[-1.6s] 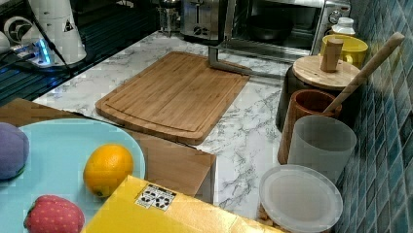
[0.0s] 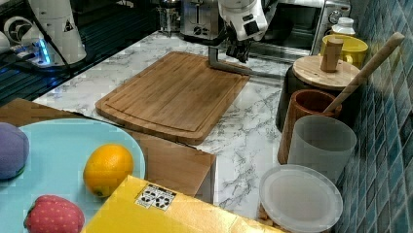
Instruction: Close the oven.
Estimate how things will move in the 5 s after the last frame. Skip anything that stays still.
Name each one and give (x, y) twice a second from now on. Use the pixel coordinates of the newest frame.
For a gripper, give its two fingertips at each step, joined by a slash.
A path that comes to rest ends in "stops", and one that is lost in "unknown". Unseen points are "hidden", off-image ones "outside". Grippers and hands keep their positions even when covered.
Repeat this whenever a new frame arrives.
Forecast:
toaster oven glass door: (258, 56) (258, 56) (258, 56) (258, 56) (258, 55) (258, 54) (262, 45) (266, 34) (269, 28) (272, 23) (272, 22)
robot gripper: (244, 62)/(230, 55) (247, 64)/(231, 54) (249, 65)/(232, 54) (249, 65)/(231, 53) (246, 64)/(230, 53) (244, 64)/(228, 53) (252, 49)/(235, 40) (263, 31)/(245, 24) (269, 22)/(251, 15) outside outside

